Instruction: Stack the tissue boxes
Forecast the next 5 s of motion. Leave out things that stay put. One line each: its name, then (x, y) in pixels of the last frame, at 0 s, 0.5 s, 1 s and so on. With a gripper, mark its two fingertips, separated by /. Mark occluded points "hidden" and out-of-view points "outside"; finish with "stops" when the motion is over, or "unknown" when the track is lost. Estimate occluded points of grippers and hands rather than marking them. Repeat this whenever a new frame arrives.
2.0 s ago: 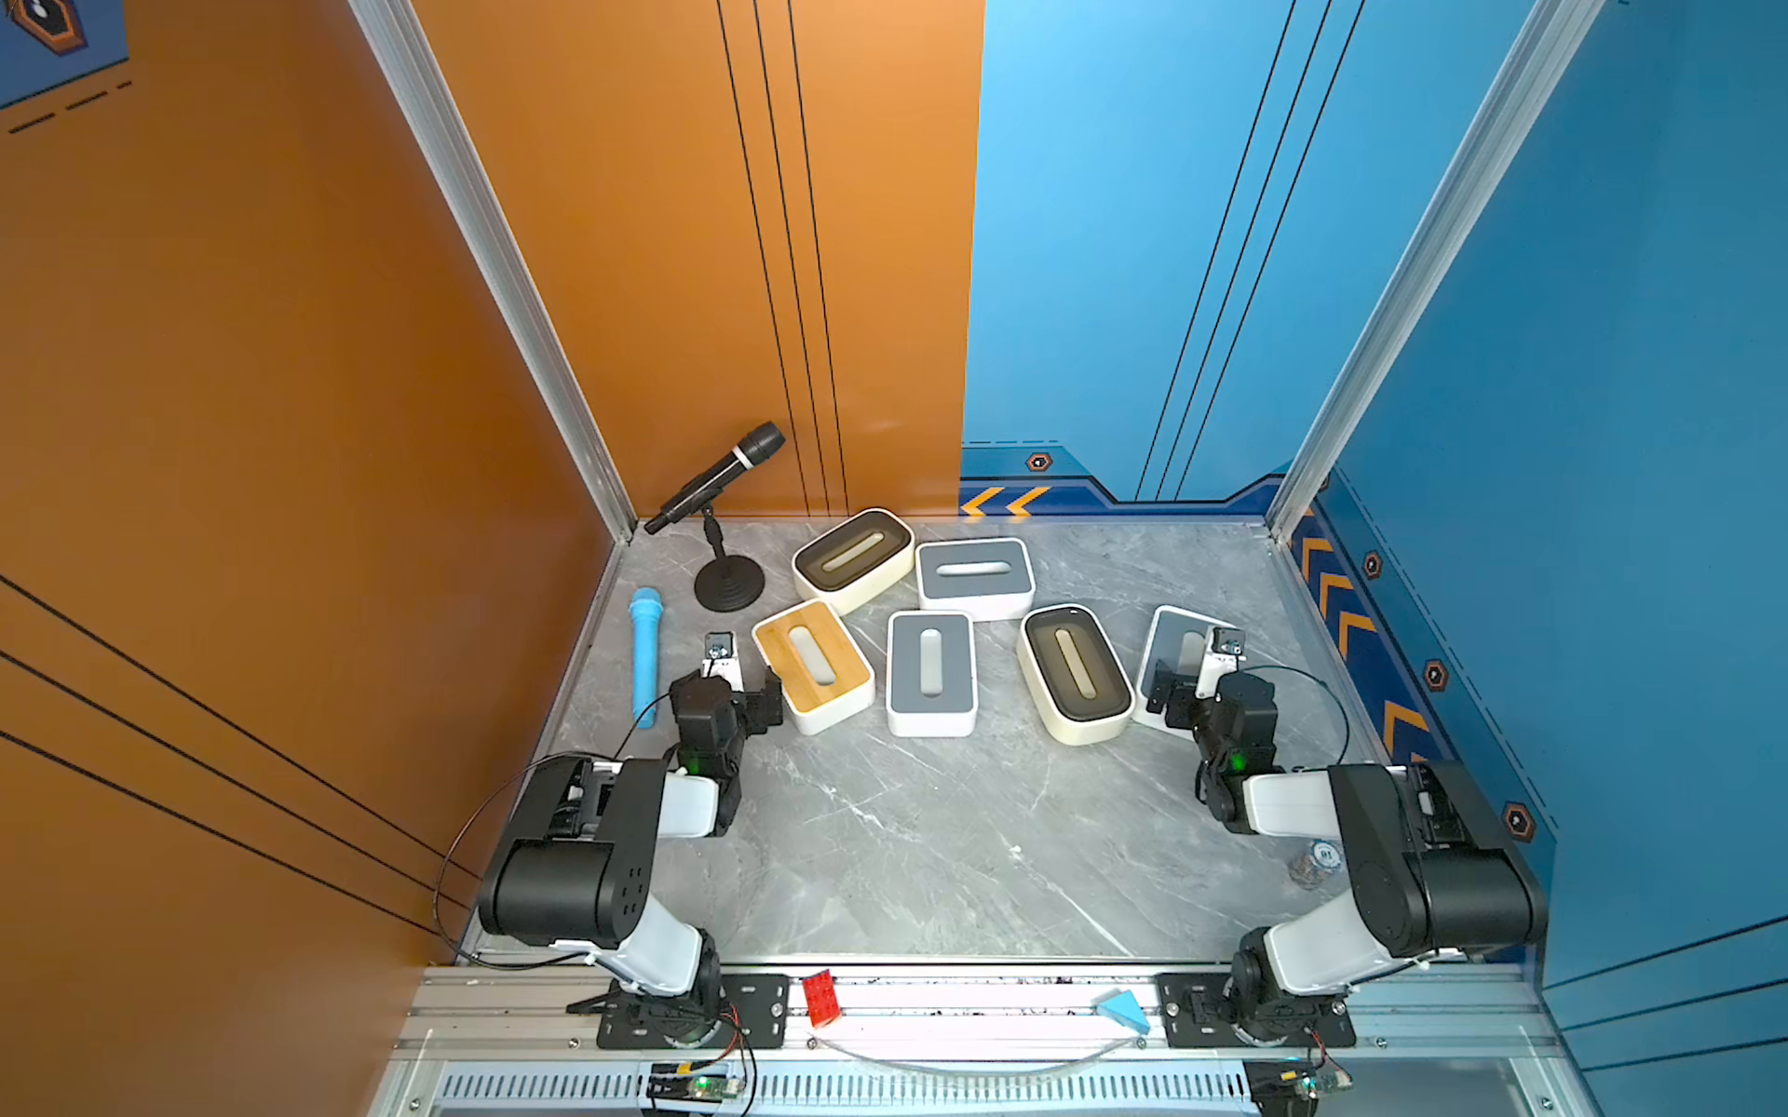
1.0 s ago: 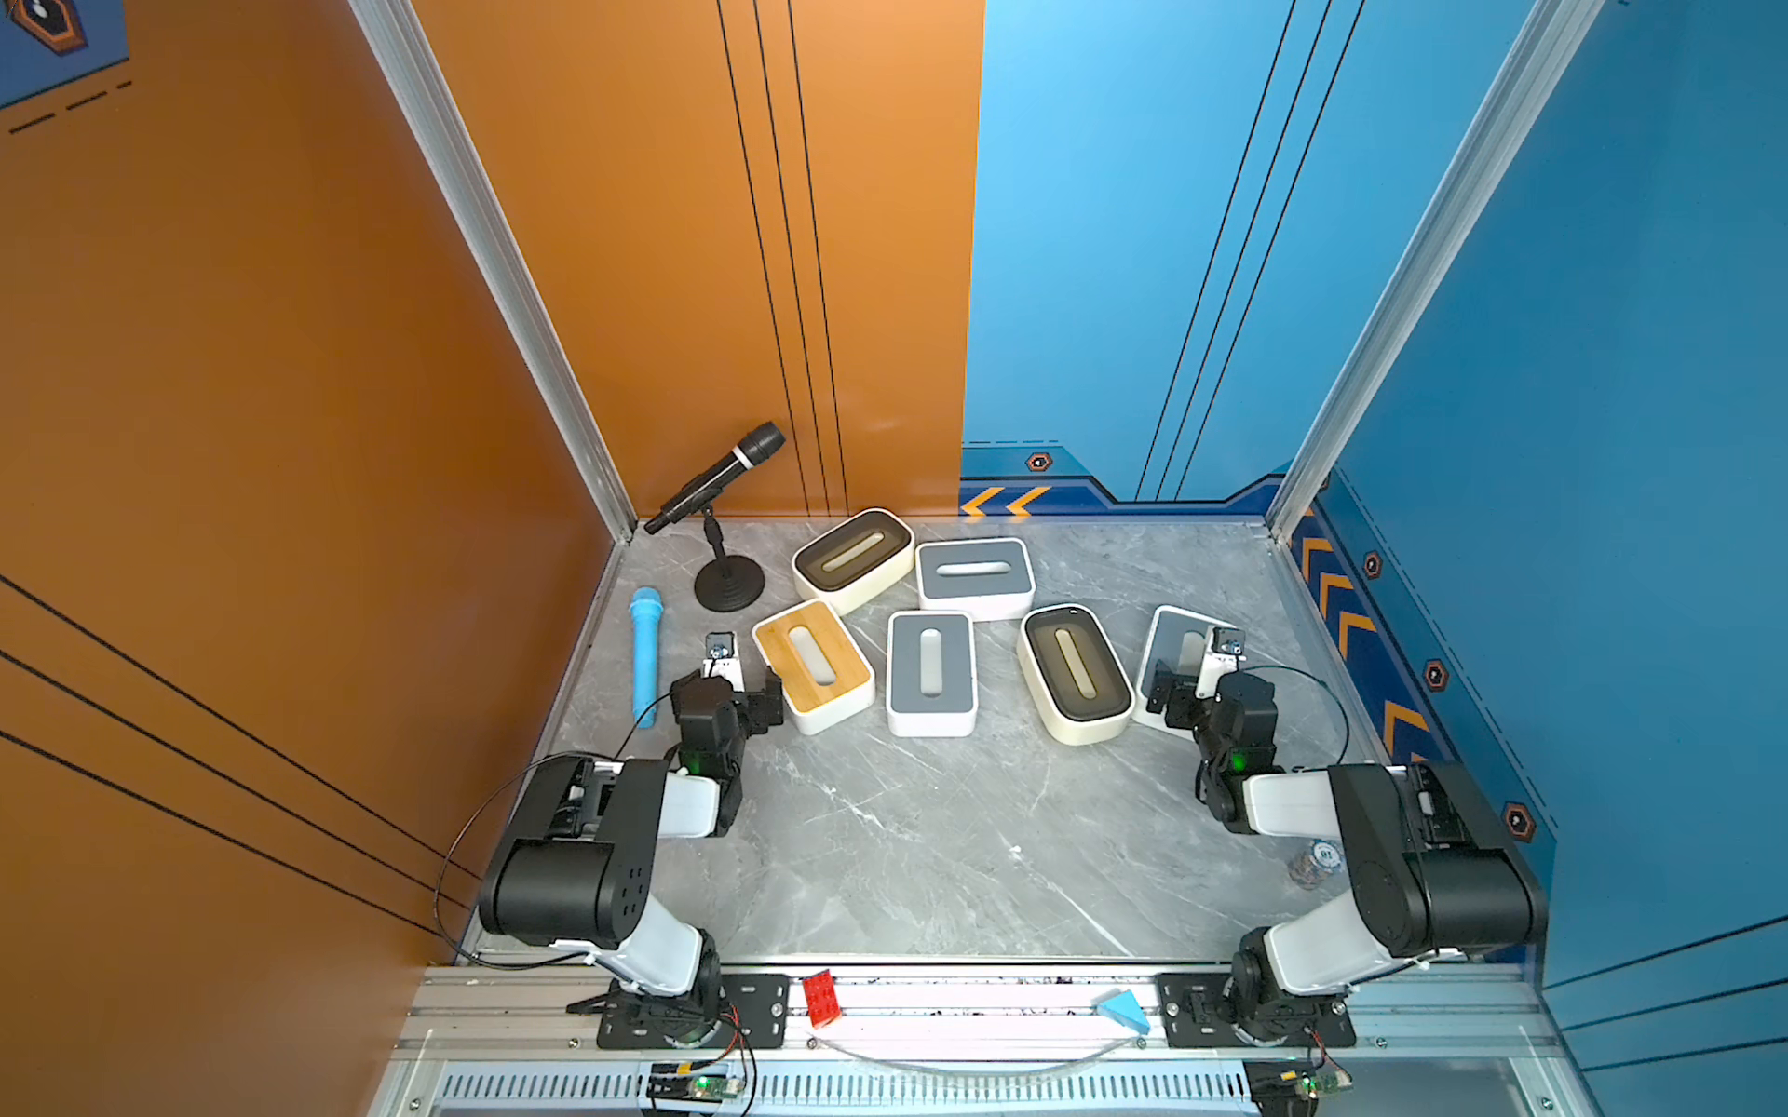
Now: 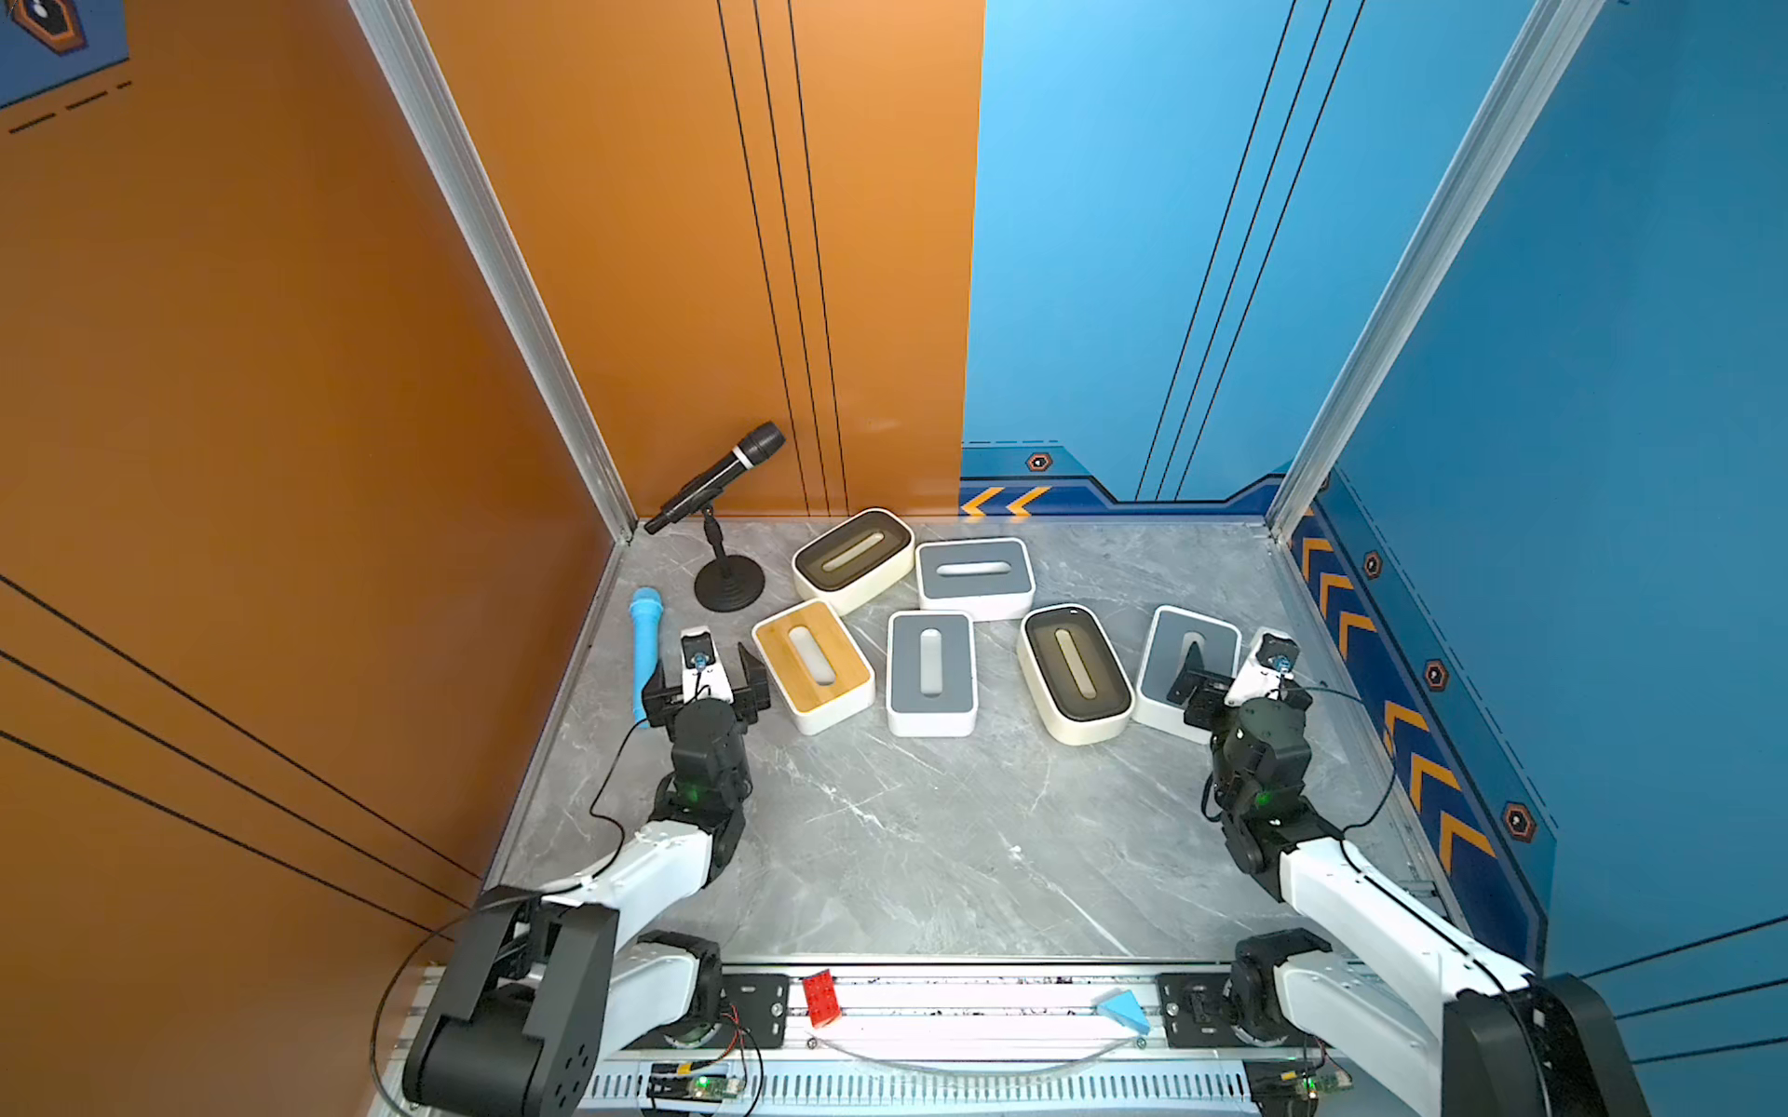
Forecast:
robot's left gripper: (664, 663)/(739, 649) (764, 612)/(838, 620) (864, 648)/(928, 665) (887, 659)/(935, 670) (885, 652)/(931, 660) stops
robot's right gripper: (1193, 646)/(1272, 668) (1065, 685)/(1141, 674) (1009, 728)/(1067, 701) (980, 737)/(1029, 704) (978, 741)/(1027, 708) (980, 739)/(1029, 706) (979, 740)/(1028, 707) (978, 742)/(1027, 709) (978, 740)/(1026, 707) (977, 739)/(1026, 705) (990, 723)/(1039, 691)

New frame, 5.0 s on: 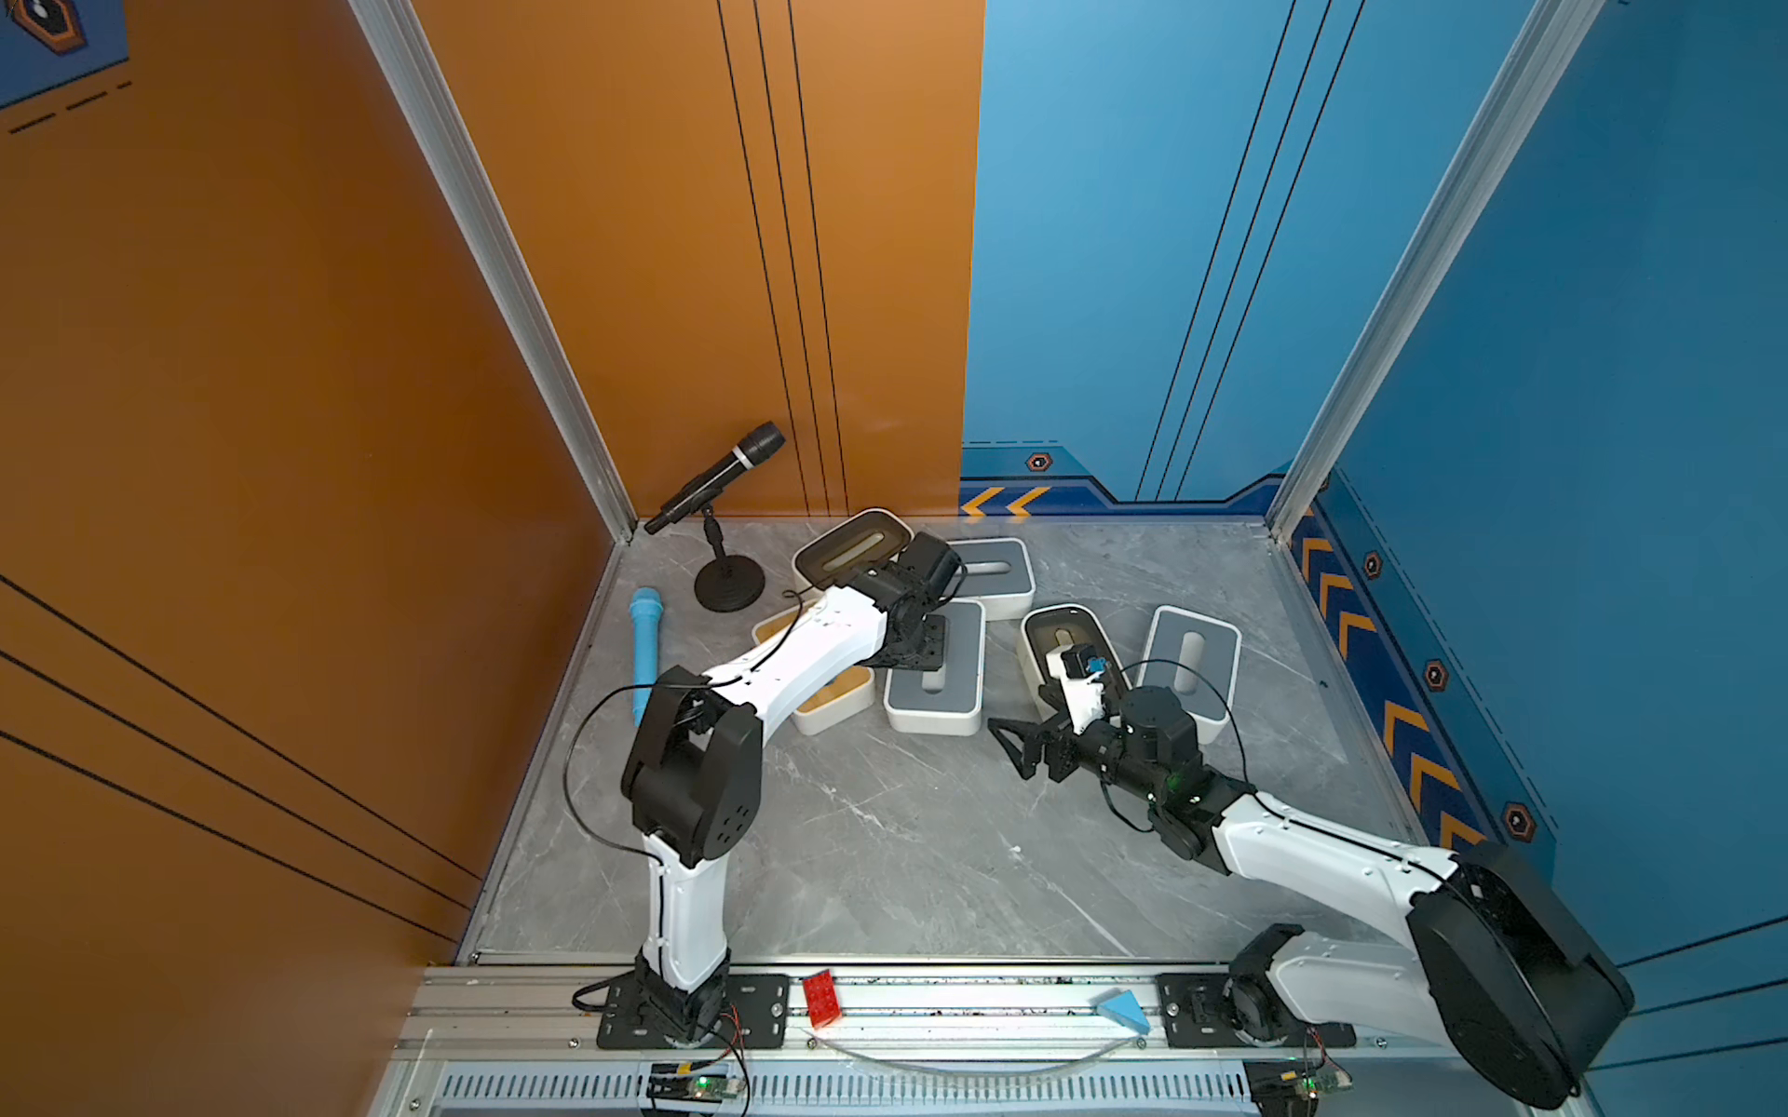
white tissue box with grey lid: (936, 667) (911, 681) (894, 684) (926, 704) (958, 725) (982, 775) (987, 818) (989, 840) (987, 850) stops
robot's left gripper: (894, 653)/(927, 655) (865, 666)/(899, 669) (849, 662)/(882, 669) (888, 616)/(918, 632) (934, 662)/(956, 687) (961, 719)/(976, 751) (979, 758)/(989, 794) (983, 785)/(990, 823) (984, 793)/(989, 832) stops
robot's right gripper: (990, 723)/(1039, 691) (999, 730)/(1044, 689) (998, 764)/(1040, 718) (1039, 777)/(1090, 737) (1061, 804)/(1117, 777) (1077, 823)/(1129, 796) (1078, 841)/(1125, 814) (1076, 858)/(1119, 831) (1073, 873)/(1115, 846) stops

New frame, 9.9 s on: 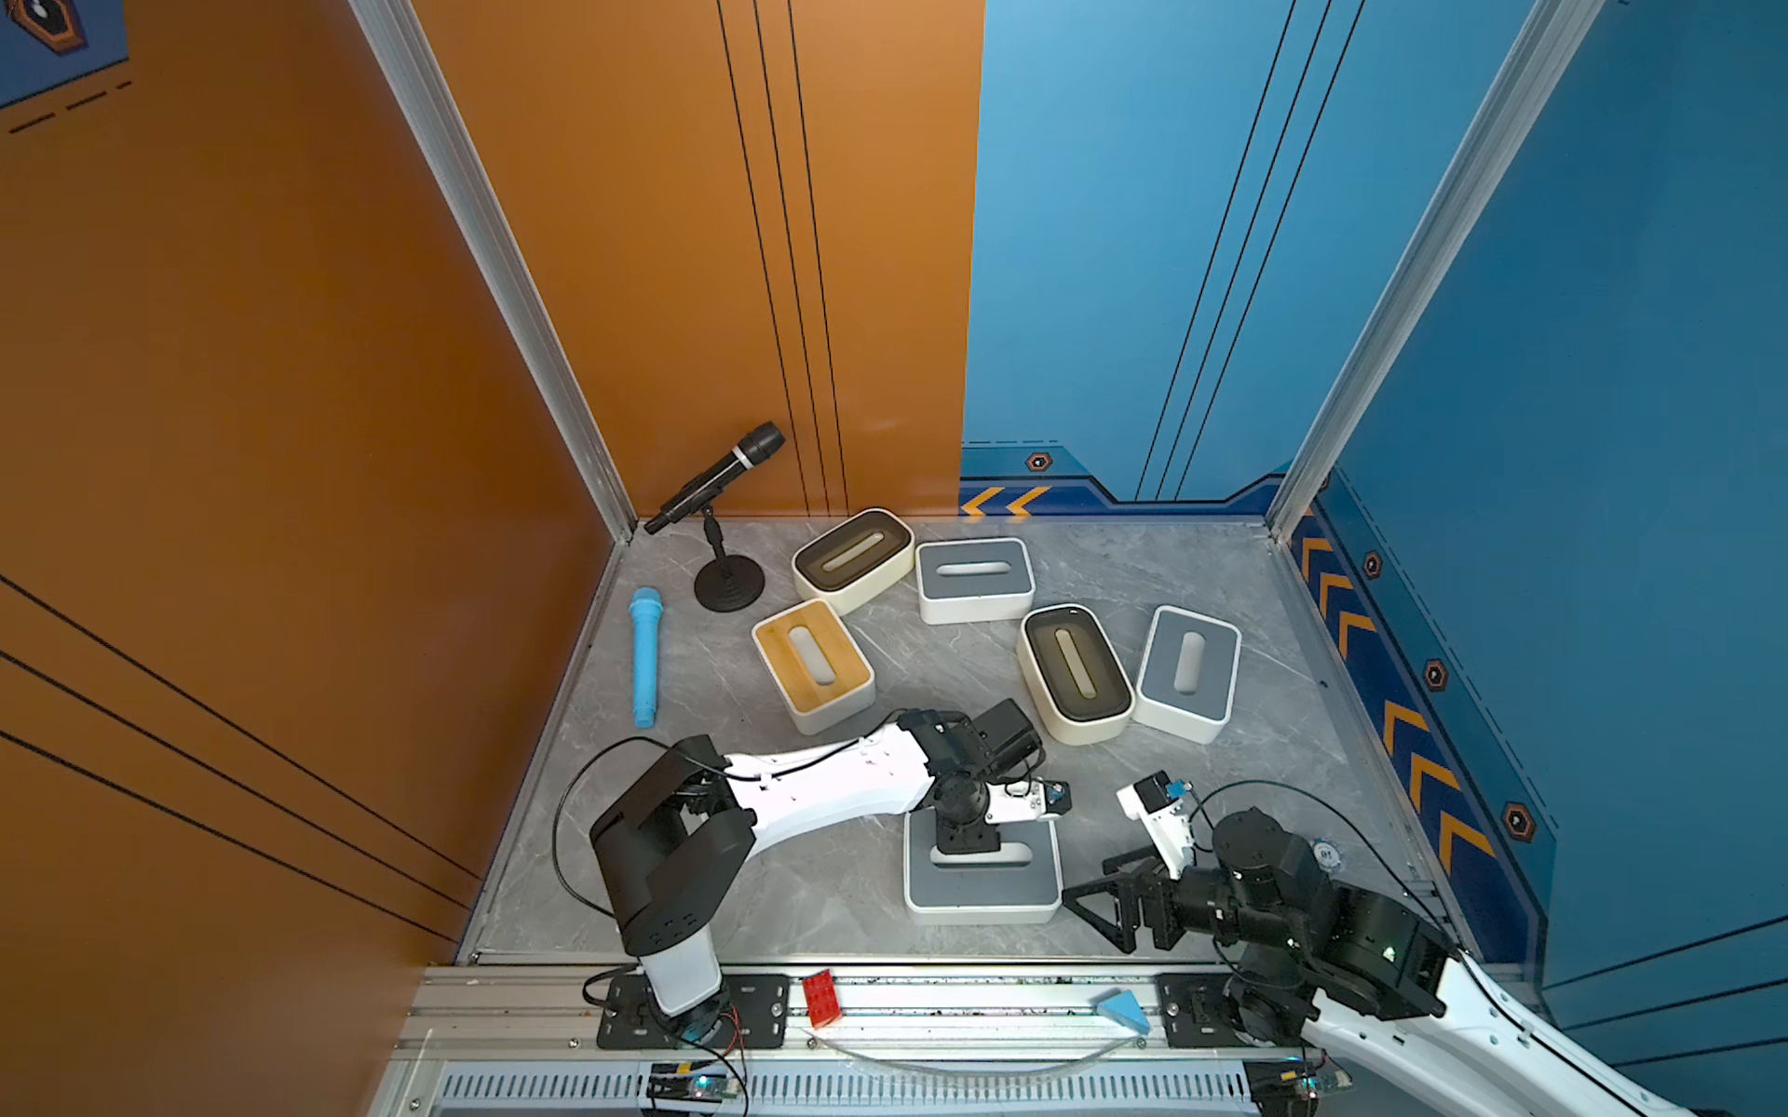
robot's left gripper: (978, 803)/(981, 845) (977, 799)/(979, 848) (978, 799)/(981, 851) (980, 793)/(983, 848) (988, 787)/(991, 847) (996, 772)/(1003, 839) (983, 730)/(1005, 804) (923, 644)/(972, 698) (788, 601)/(858, 614) (736, 632)/(797, 619) (753, 663)/(806, 646)
robot's right gripper: (1064, 899)/(1104, 870) (1064, 899)/(1104, 870) (1063, 899)/(1103, 871) (1063, 899)/(1103, 871) (1060, 897)/(1101, 869) (1059, 869)/(1104, 848) (1060, 818)/(1110, 808) (1050, 760)/(1104, 749) (999, 709)/(1062, 683) (974, 722)/(1027, 683) (960, 745)/(1006, 701)

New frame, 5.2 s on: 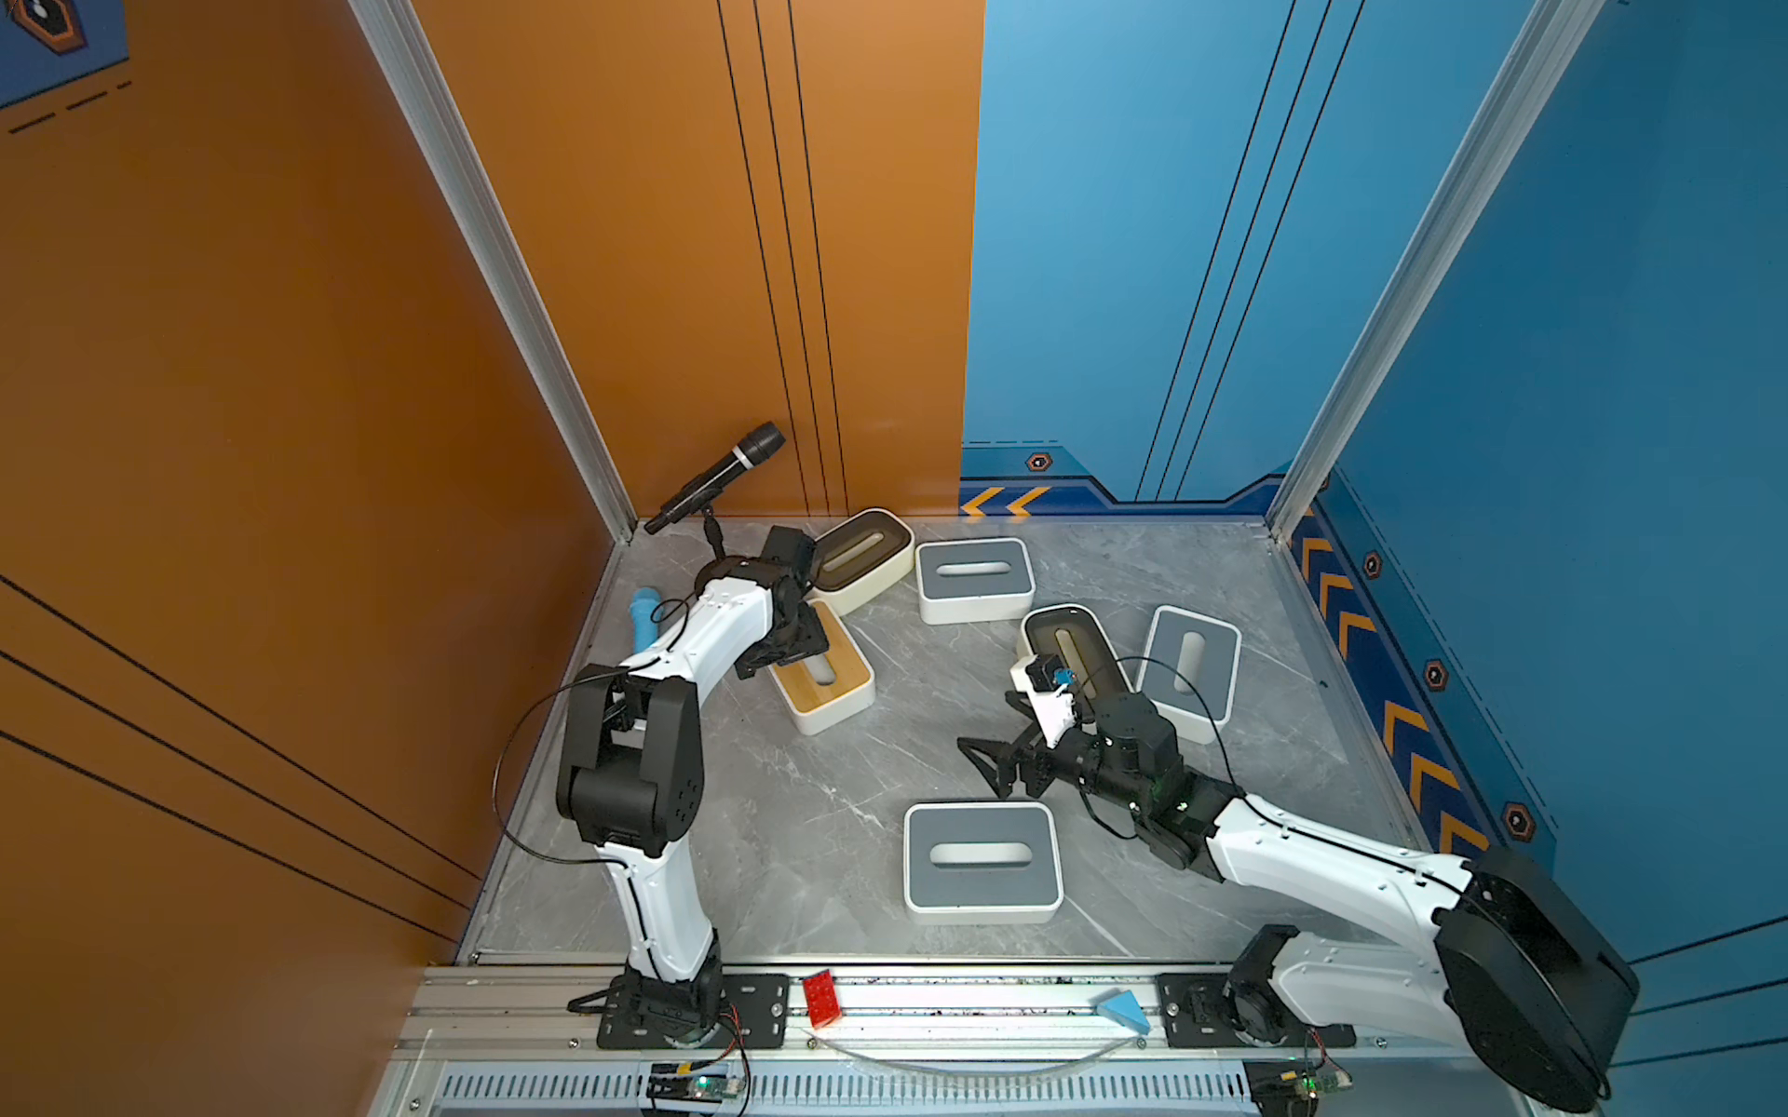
white tissue box with bamboo lid: (813, 665) (813, 665) (813, 665) (813, 665) (814, 666) (816, 667) (828, 659) (849, 649) (871, 655) (895, 670) (925, 687)
robot's left gripper: (756, 665)/(807, 648) (765, 673)/(810, 657) (768, 675)/(809, 659) (769, 678)/(808, 662) (772, 678)/(805, 663) (775, 676)/(805, 663) (789, 666)/(820, 655) (808, 650)/(841, 645) (832, 640)/(864, 642) (852, 644)/(883, 654) (890, 653)/(917, 673)
robot's right gripper: (960, 742)/(1007, 697) (959, 743)/(1005, 699) (965, 737)/(1011, 695) (965, 737)/(1010, 695) (938, 768)/(978, 719) (926, 787)/(963, 734) (936, 771)/(976, 721) (959, 747)/(1003, 705) (976, 764)/(1026, 718) (1040, 787)/(1100, 760) (1063, 821)/(1120, 799)

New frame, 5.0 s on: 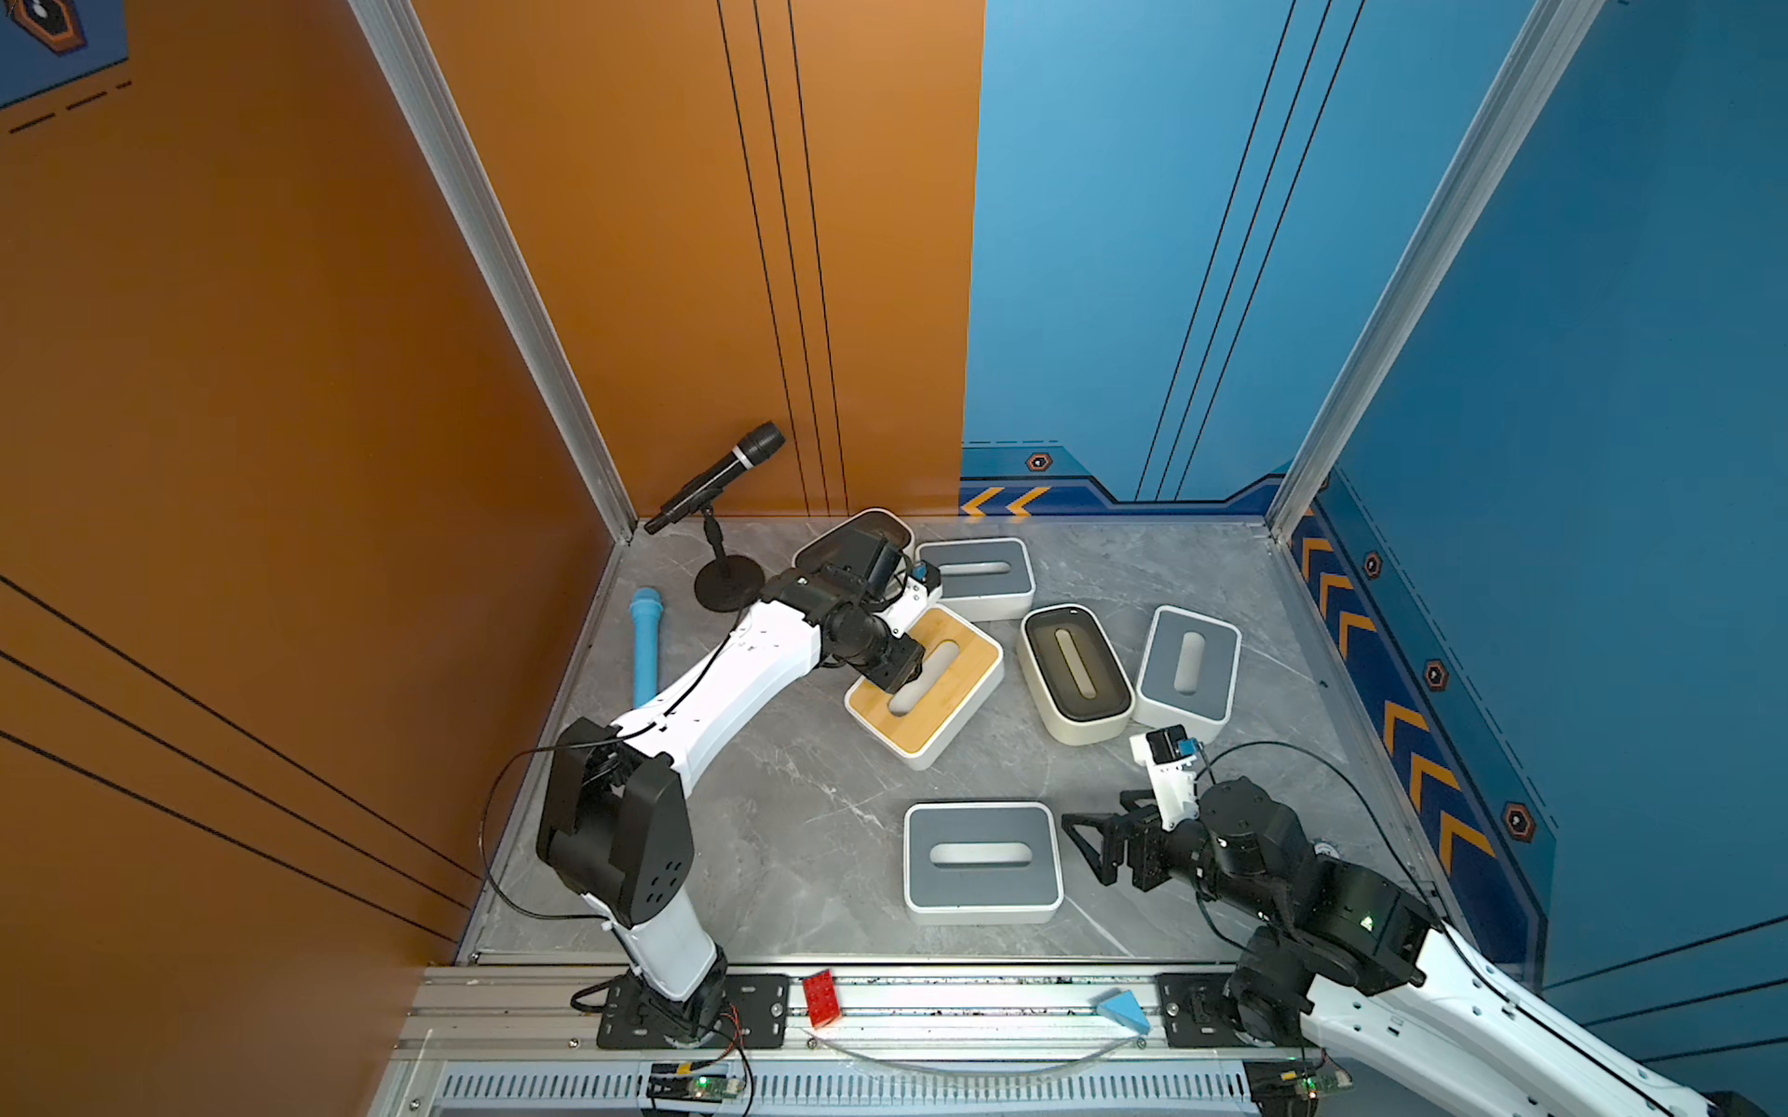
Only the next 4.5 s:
white tissue box with bamboo lid: (925, 687) (947, 726) (961, 760) (972, 793) (978, 810) (981, 817) (981, 821) (989, 821) stops
robot's left gripper: (890, 653)/(917, 673) (919, 686)/(940, 712) (938, 711)/(955, 742) (955, 742)/(967, 777) (964, 754)/(973, 791) (966, 761)/(974, 799) (970, 760)/(977, 800) (988, 761)/(993, 800) (986, 766)/(991, 804) (977, 775)/(982, 814)
robot's right gripper: (1063, 821)/(1120, 799) (1069, 826)/(1124, 807) (1069, 834)/(1120, 814) (1072, 848)/(1121, 829) (1077, 856)/(1125, 839) stops

